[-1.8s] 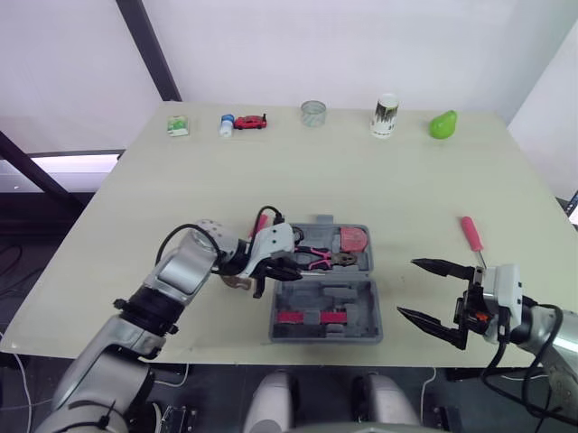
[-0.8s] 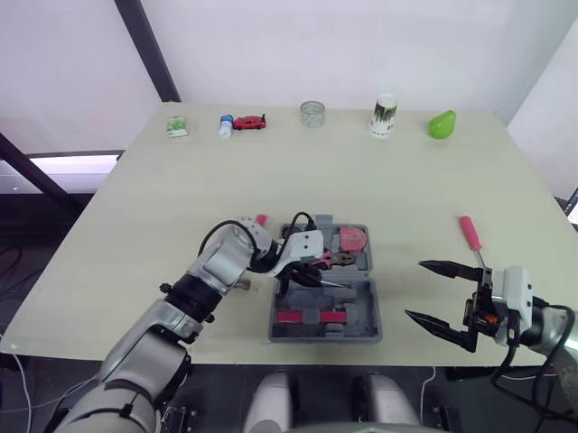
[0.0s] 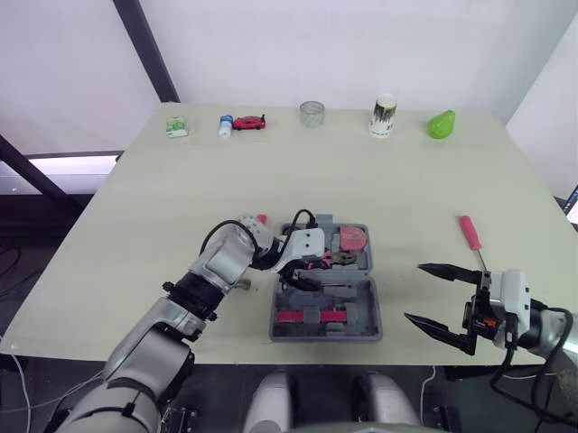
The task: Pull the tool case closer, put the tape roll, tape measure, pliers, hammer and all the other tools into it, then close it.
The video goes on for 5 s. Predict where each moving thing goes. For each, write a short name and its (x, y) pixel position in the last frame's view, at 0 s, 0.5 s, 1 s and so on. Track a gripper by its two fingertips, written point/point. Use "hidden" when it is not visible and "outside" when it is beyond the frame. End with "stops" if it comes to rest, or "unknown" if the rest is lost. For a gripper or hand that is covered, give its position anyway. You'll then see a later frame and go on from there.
left gripper: (322, 281)/(320, 290) (330, 264)/(329, 268) (324, 277)/(323, 281) (317, 279)/(317, 282) (282, 247)/(282, 251) (217, 247)/(229, 254) (153, 276)/(182, 288) (157, 279)/(189, 290) (198, 264)/(231, 272) (226, 258)/(257, 261) (235, 262)/(252, 264)
right gripper: (417, 266)/(404, 314) (417, 262)/(403, 309) (419, 261)/(405, 306) (427, 264)/(411, 306) (457, 263)/(433, 298) (505, 273)/(474, 297) (544, 284)/(508, 302) (529, 274)/(494, 298) (459, 265)/(436, 304) (432, 261)/(413, 306) (423, 256)/(406, 302)

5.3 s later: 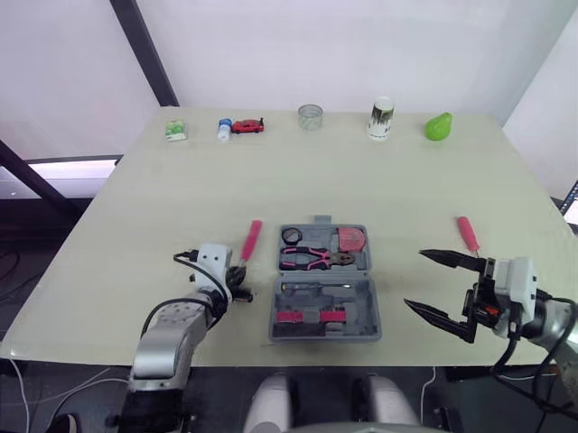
pink-handled claw hammer: (243, 260) (224, 294) (226, 295) (226, 295) (227, 294) (228, 294) (228, 294) (228, 294) (228, 294) (214, 292) (198, 289)
left gripper: (239, 266)/(246, 267) (219, 303)/(227, 304) (217, 298)/(233, 300) (204, 274)/(234, 288) (228, 266)/(230, 293) (247, 264)/(224, 299) (248, 284)/(210, 307) (256, 295)/(216, 314) (254, 303)/(218, 319) (236, 307)/(215, 316) (216, 309)/(210, 312)
right gripper: (418, 252)/(403, 300) (411, 260)/(403, 311) (407, 259)/(399, 310) (404, 253)/(395, 303) (405, 250)/(395, 300) (405, 247)/(394, 298) (403, 246)/(391, 297) (400, 244)/(389, 295) (401, 249)/(390, 301) (401, 254)/(392, 307) (400, 259)/(395, 312)

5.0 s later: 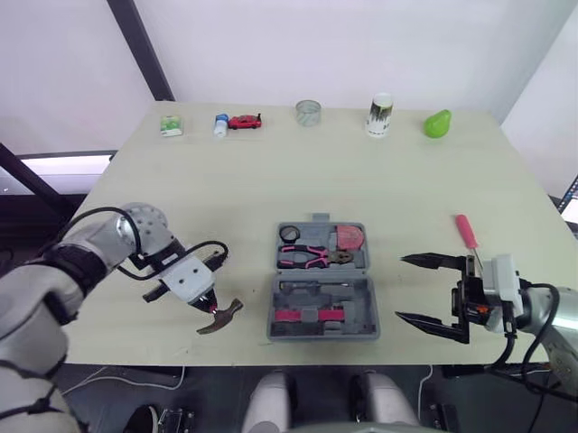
pink-handled claw hammer: (198, 289) (201, 306) (208, 296) (219, 300) (219, 301) (225, 298) (227, 296) stops
left gripper: (216, 309)/(210, 312) (226, 296)/(226, 304) (224, 269)/(231, 273) (224, 271)/(232, 272) (217, 274)/(241, 275) (218, 269)/(245, 271) (225, 267)/(244, 268) (233, 265)/(242, 266) (230, 264)/(247, 266) (233, 262)/(247, 264) (236, 264)/(244, 265)
right gripper: (400, 259)/(395, 312) (396, 256)/(391, 309) (405, 253)/(397, 302) (413, 252)/(405, 300) (419, 250)/(410, 298) stops

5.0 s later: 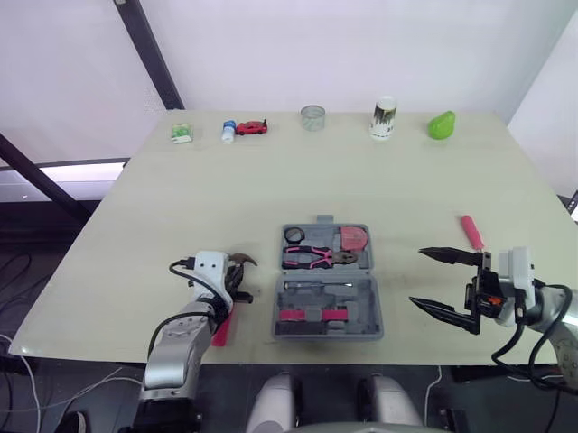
pink-handled claw hammer: (228, 295) (219, 274) (267, 253) (312, 261) (323, 278) (328, 294) stops
left gripper: (236, 264)/(244, 265) (234, 243)/(241, 245) (303, 237)/(305, 244) (348, 259)/(349, 266) (358, 282)/(357, 289) (360, 301)/(358, 307) (361, 298)/(358, 306) (365, 295)/(360, 311) (363, 294)/(358, 305) (358, 294)/(355, 299) (354, 284)/(352, 289)
right gripper: (418, 251)/(408, 297) (415, 251)/(406, 298) (415, 253)/(406, 300) (417, 254)/(407, 303) (428, 262)/(417, 310) (436, 257)/(424, 303) (435, 255)/(422, 301) (433, 256)/(419, 302) (431, 253)/(417, 300) stops

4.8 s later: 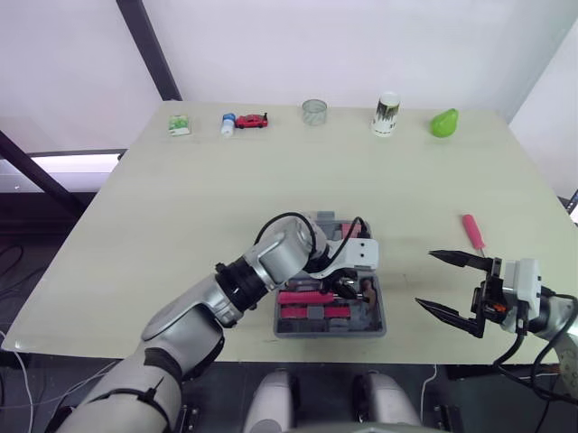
left gripper: (358, 294)/(355, 299) (349, 270)/(347, 274) (351, 272)/(350, 276) (345, 272)/(344, 276) (333, 286)/(331, 290) (330, 297)/(328, 301) (327, 290)/(325, 295) (287, 267)/(291, 272) (171, 298)/(199, 308) (160, 292)/(189, 309) (228, 246)/(244, 281)
right gripper: (428, 253)/(415, 299) (428, 253)/(415, 299) (427, 253)/(413, 299) (426, 254)/(413, 300) (426, 255)/(413, 301) (426, 257)/(414, 303) (431, 256)/(416, 300) (462, 257)/(439, 290) (544, 303)/(510, 318) (559, 293)/(520, 305) (503, 242)/(469, 251)

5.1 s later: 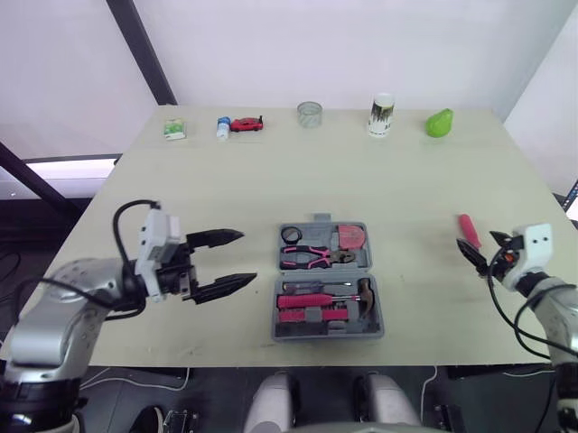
pink-handled screwdriver: (475, 247) (470, 244) (464, 242) (459, 239) (391, 262) (354, 297) (329, 320) (320, 326) (308, 328) stops
left gripper: (245, 235)/(257, 274) (250, 233)/(259, 277) (256, 232)/(260, 280) (261, 231)/(261, 282) (240, 257)/(236, 309) (237, 270)/(230, 325) (234, 279)/(225, 338) (234, 286)/(222, 344) (236, 291)/(223, 350) stops
right gripper: (490, 231)/(457, 239) (480, 232)/(455, 240) (470, 234)/(454, 240) (460, 235)/(452, 241) (393, 257)/(388, 268) (357, 293)/(356, 302) (333, 316)/(333, 325) (324, 321)/(324, 330) (314, 323)/(314, 333) (314, 317)/(316, 336) (306, 309)/(307, 328)

